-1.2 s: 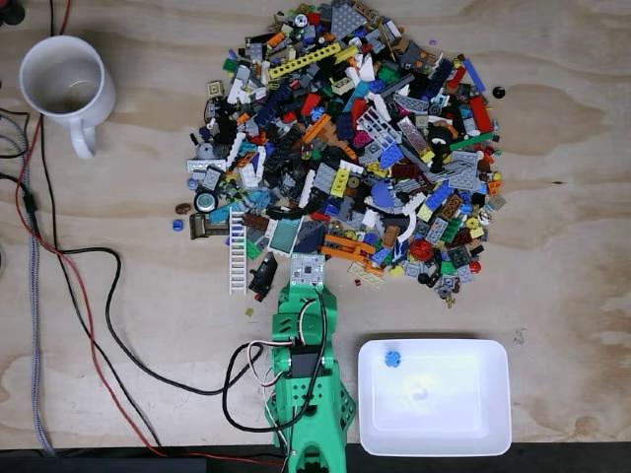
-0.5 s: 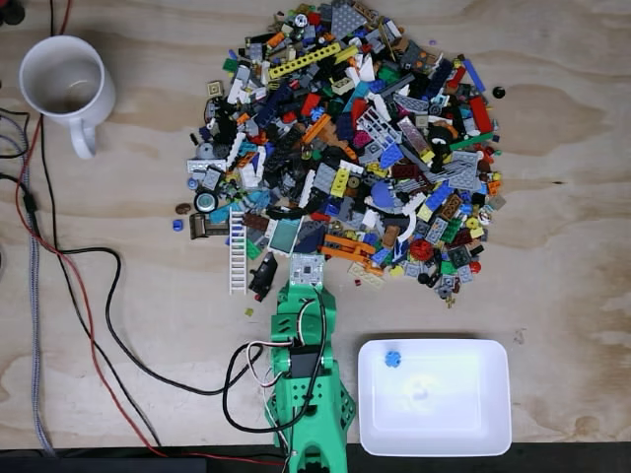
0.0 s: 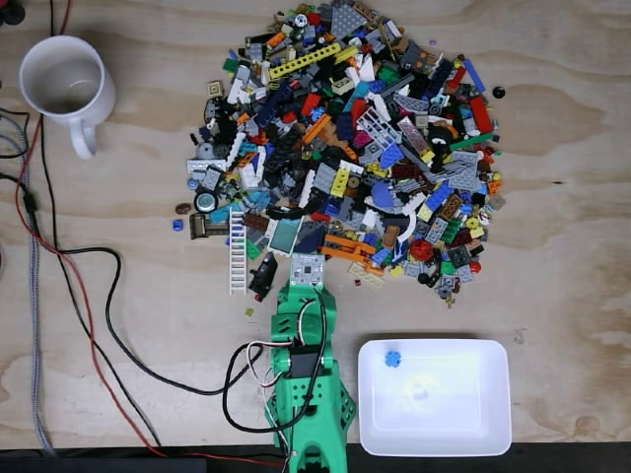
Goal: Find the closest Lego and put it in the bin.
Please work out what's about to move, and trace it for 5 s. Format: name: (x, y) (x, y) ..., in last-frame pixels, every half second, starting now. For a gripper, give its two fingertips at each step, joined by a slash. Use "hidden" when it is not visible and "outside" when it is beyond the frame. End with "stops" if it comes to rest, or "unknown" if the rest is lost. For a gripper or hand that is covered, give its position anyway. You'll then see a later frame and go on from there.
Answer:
dark gray Lego piece: (312, 232) (312, 232) (312, 232) hidden hidden hidden hidden (341, 247) (368, 278) (391, 332) (414, 386)
gripper: (310, 283)/(309, 282) (311, 282)/(310, 282) (318, 270)/(311, 268) (319, 254)/(309, 249) (311, 248)/(302, 239) (315, 245)/(312, 241) (331, 234)/(327, 230) (350, 262)/(345, 259) (366, 284)/(362, 281) (385, 294)/(381, 290) (434, 399)/(432, 394)

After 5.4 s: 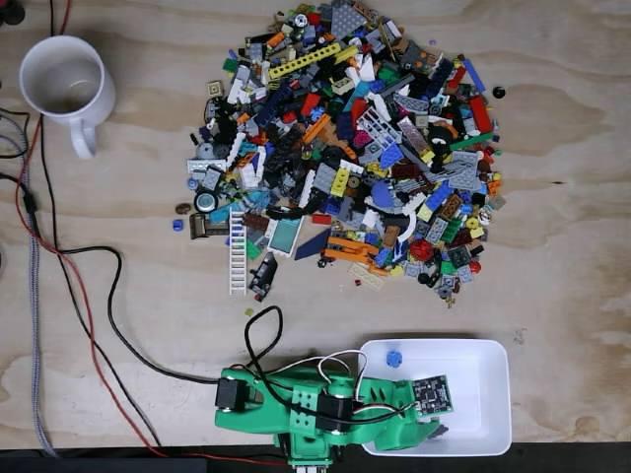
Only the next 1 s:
gripper: (435, 420)/(431, 402) (406, 283)/(406, 283) (307, 272)/(307, 272)

